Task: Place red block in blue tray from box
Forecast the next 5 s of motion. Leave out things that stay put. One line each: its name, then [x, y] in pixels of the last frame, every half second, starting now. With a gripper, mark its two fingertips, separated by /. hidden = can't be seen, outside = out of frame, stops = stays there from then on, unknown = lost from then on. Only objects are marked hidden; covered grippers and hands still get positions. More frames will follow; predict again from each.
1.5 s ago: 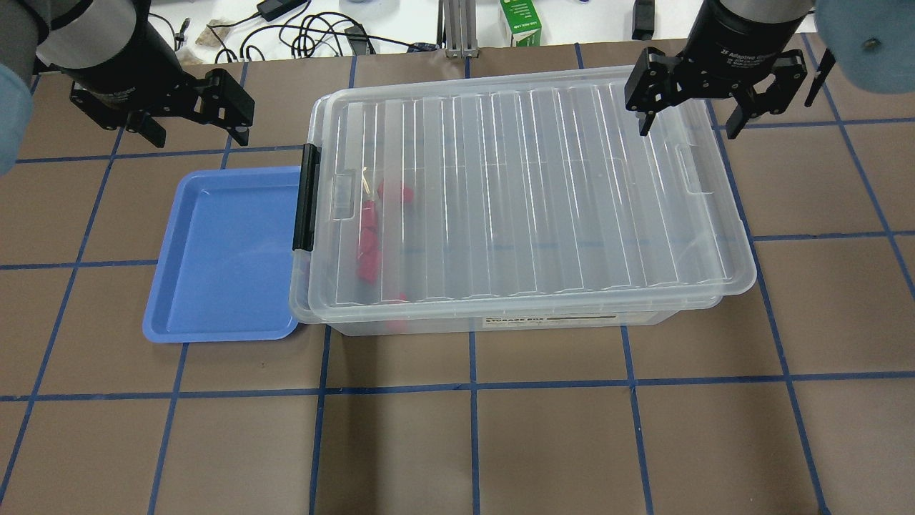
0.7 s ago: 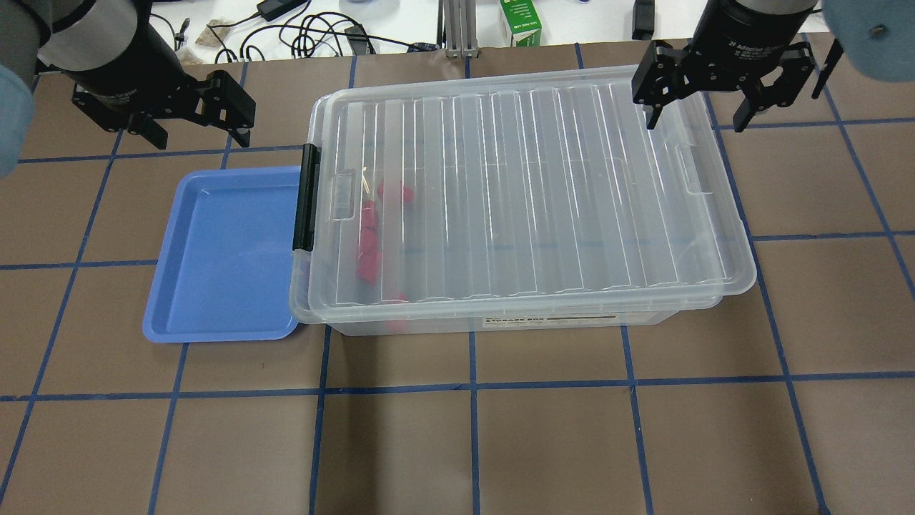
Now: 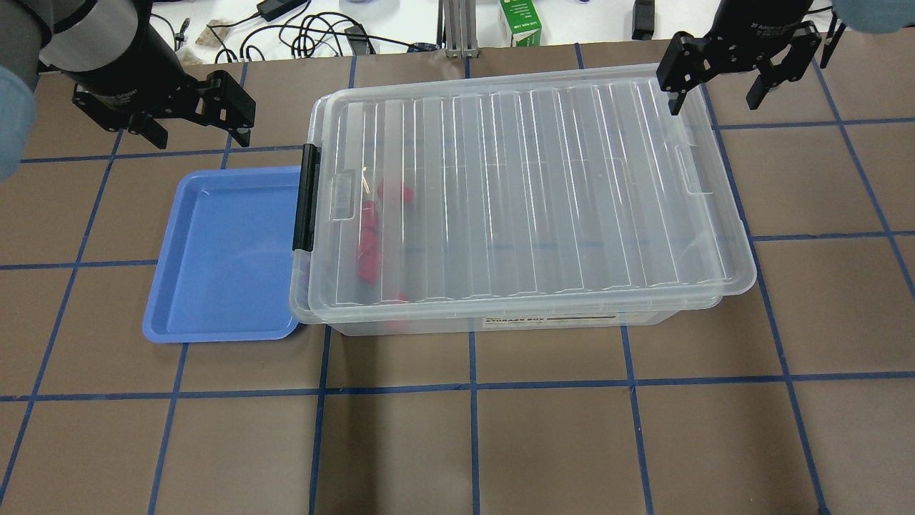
clear plastic box lid: [522, 189] [522, 189] [522, 189] [525, 189] [543, 188] [574, 187] [609, 187] [644, 187] [667, 187] [682, 187] [693, 187]
robot's left gripper: [169, 141]/[245, 139] [169, 141]/[245, 139] [169, 141]/[245, 139] [169, 141]/[245, 139] [170, 142]/[245, 140] [170, 142]/[245, 140] [169, 142]/[244, 140] [173, 145]/[248, 143] [187, 156]/[260, 152] [255, 182]/[324, 181] [329, 204]/[390, 207]
robot's right gripper: [676, 109]/[749, 105] [703, 138]/[767, 134] [697, 158]/[757, 154] [702, 166]/[761, 163] [722, 166]/[782, 164] [751, 165]/[811, 163] [796, 167]/[858, 167] [830, 171]/[894, 173] [863, 174]/outside [872, 172]/outside [889, 175]/outside

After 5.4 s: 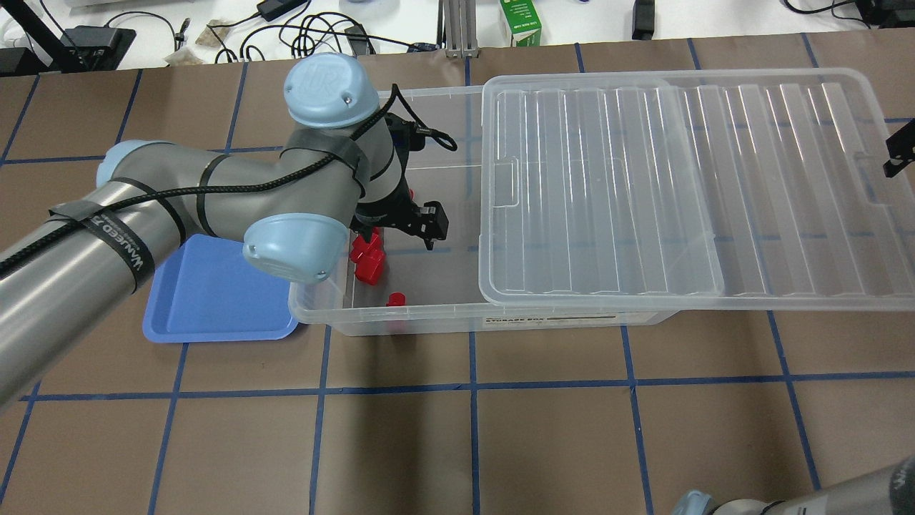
red block: [396, 303] [396, 303] [396, 303] [396, 303] [396, 303] [396, 303] [364, 271] [319, 227] [233, 195] [176, 211] [210, 243]
robot's left gripper: [372, 237]/[428, 243] [384, 278]/[437, 287] [378, 297]/[430, 304] [369, 311]/[421, 312] [374, 320]/[424, 317] [394, 319]/[418, 318] [395, 302]/[415, 301] [355, 239]/[377, 236] [215, 206]/[238, 203] [185, 225]/[204, 223] [214, 253]/[232, 252]
robot's right gripper: [891, 171]/outside [906, 146]/outside outside [850, 70]/outside [710, 105]/[796, 113] [694, 116]/[777, 125] stops

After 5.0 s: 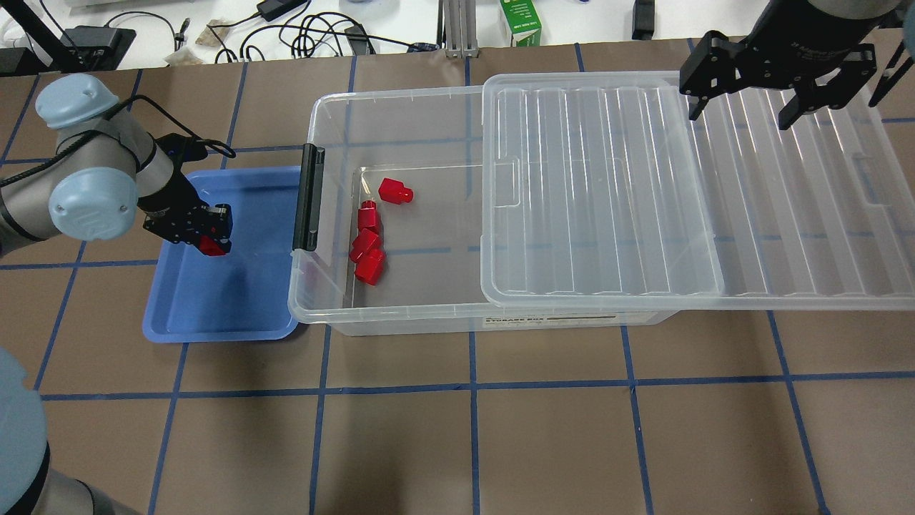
clear plastic box lid: [695, 189] [695, 189] [695, 189] [695, 189] [695, 189] [695, 189] [695, 189] [666, 190] [631, 192] [595, 196] [570, 199]
red block: [210, 243] [218, 253] [223, 259] stops
robot's left gripper: [214, 253]/[232, 251] [198, 241]/[239, 237] [194, 187]/[250, 184] [203, 145]/[272, 140] [207, 142]/[279, 139] [194, 141]/[267, 137] [193, 144]/[266, 140] [189, 143]/[263, 138] stops
robot's right gripper: [695, 113]/[778, 122] [695, 113]/[777, 122] [722, 89]/[806, 98] [849, 71]/outside outside outside [903, 171]/outside [865, 167]/outside [830, 163]/[887, 160] [797, 165]/[854, 163] [763, 159]/[821, 157]

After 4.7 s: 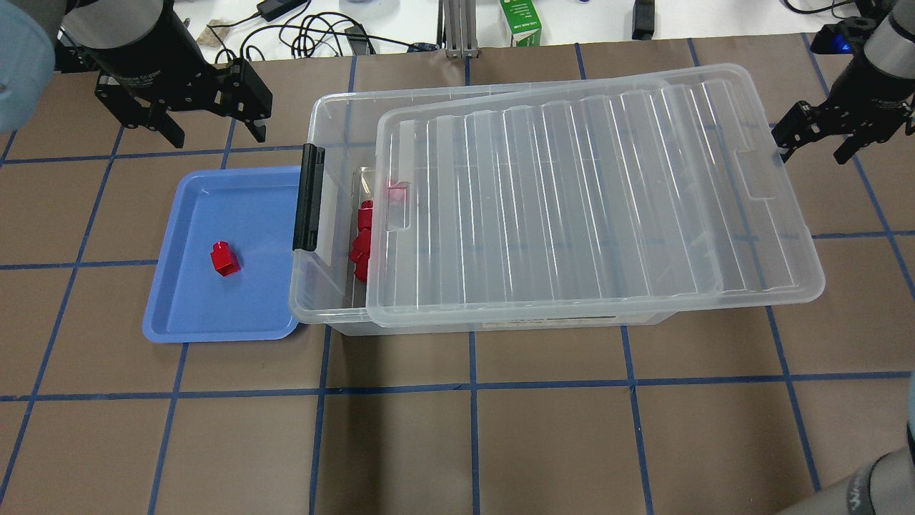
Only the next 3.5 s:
clear plastic box lid: [580, 197] [562, 199] [543, 202] [529, 203] stops
robot's right gripper: [780, 162]/[837, 160] [752, 158]/[810, 157] [725, 155]/[784, 154] [732, 142]/[792, 140] [766, 103]/[837, 101] [714, 111]/[796, 118] [619, 124]/[698, 130] [615, 125]/[693, 130]

